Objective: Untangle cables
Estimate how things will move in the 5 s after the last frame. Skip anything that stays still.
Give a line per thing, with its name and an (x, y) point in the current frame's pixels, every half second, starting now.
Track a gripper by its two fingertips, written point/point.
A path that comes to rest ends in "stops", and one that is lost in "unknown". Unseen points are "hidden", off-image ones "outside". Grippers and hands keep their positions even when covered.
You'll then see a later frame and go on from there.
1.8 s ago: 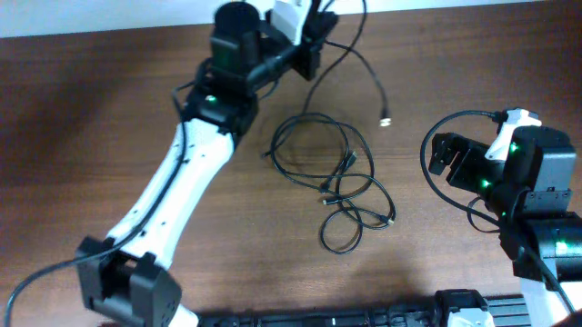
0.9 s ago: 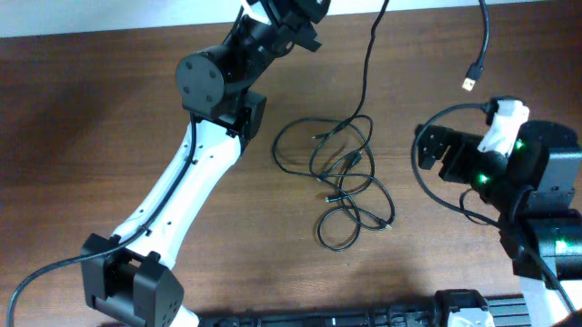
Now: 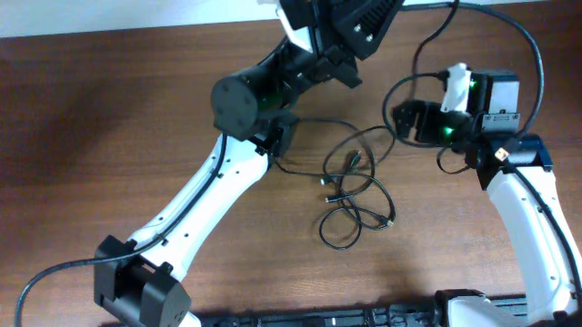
black cable, small plug: (429, 73) (416, 55) (279, 48) (150, 62) (92, 113) (80, 124) stops
black USB cable: (327, 162) (325, 157) (325, 157) (325, 157) (325, 157) (325, 157) (325, 157) (341, 119) (377, 83) (384, 74) (380, 67)
black USB cable: (346, 191) (346, 191) (346, 191) (346, 191) (346, 191) (346, 191) (346, 191) (335, 158) (339, 125) (339, 131) (338, 134)
robot's left gripper: outside outside outside (94, 27)/(94, 27) (41, 80)/(90, 58) (162, 89)/(205, 84) (268, 126)/(301, 134) (321, 141)/(321, 141) (370, 36)/(370, 36) (389, 7)/(389, 7) outside
robot's right gripper: (400, 114)/(442, 121) (426, 136)/(473, 145) (386, 151)/(422, 142) (383, 156)/(417, 144) (388, 159)/(425, 147) (412, 152)/(458, 147) (420, 158)/(469, 159) (420, 162)/(469, 165) (407, 144)/(451, 142) (398, 134)/(437, 132) (393, 146)/(432, 132)

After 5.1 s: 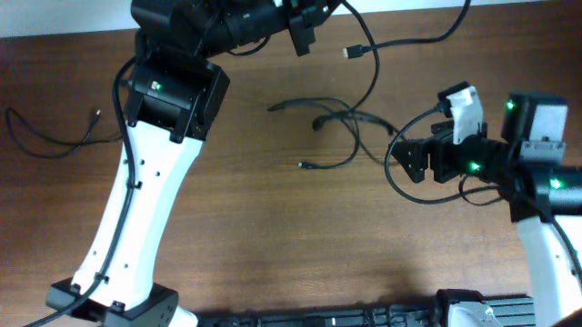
black USB cable: (380, 65) (377, 62) (332, 64) (291, 45) (131, 70) (100, 112) (102, 106) (116, 109) (135, 115) stops
black USB cable: (338, 134) (338, 136) (347, 141) (350, 142) (357, 144) (359, 146) (363, 152) (365, 152) stops
robot's left gripper: outside outside outside outside outside outside (3, 73)/(58, 57) (9, 81)/(64, 66) (117, 84)/(159, 74) (239, 105)/(273, 105) (294, 134)/(327, 117)
robot's right gripper: (391, 146)/(429, 128) (371, 155)/(376, 147) (394, 162)/(394, 161) (414, 160)/(414, 160) (419, 159)/(419, 159) (418, 159)/(419, 159) (401, 165)/(436, 154) (400, 166)/(437, 154) (396, 136)/(440, 135) (435, 102)/(476, 121) (442, 101)/(483, 121)

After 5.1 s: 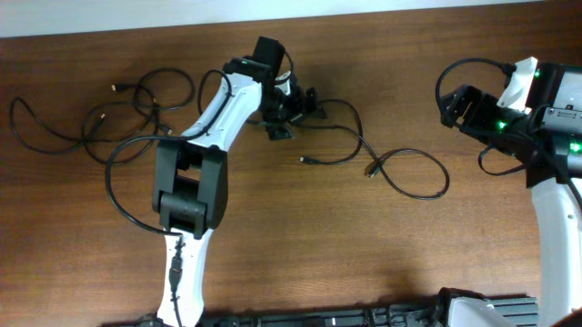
black USB cable: (367, 150) (361, 134) (263, 100) (126, 71) (91, 107) (111, 126) stops
robot's left gripper: (299, 133)/(330, 115) (325, 111)/(325, 111) (259, 14)/(259, 14) (78, 12)/(78, 12) outside outside/(37, 54) (12, 107)/(60, 71) (12, 107)/(60, 71) (12, 107)/(60, 71) (30, 78)/(76, 43) (123, 11)/(184, 26)

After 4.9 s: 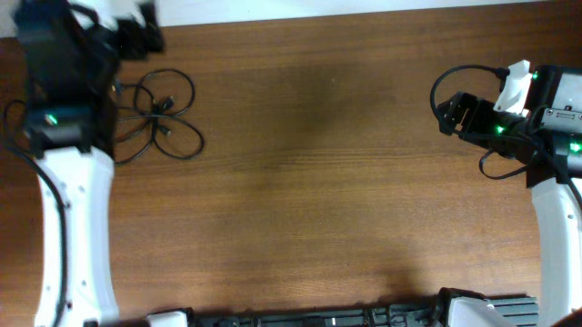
robot's left gripper: (98, 1)/(159, 3) (143, 87)/(204, 105) (146, 155)/(204, 163) (144, 186)/(195, 183) (145, 196)/(194, 190) stops
robot's right gripper: (439, 109)/(482, 125) (439, 108)/(482, 125) (439, 108)/(482, 125) (439, 108)/(482, 125) (439, 108)/(482, 124) (439, 108)/(482, 124) (439, 108)/(482, 124) (444, 105)/(488, 121) (424, 119)/(471, 116) (417, 154)/(463, 147) (409, 171)/(451, 164)

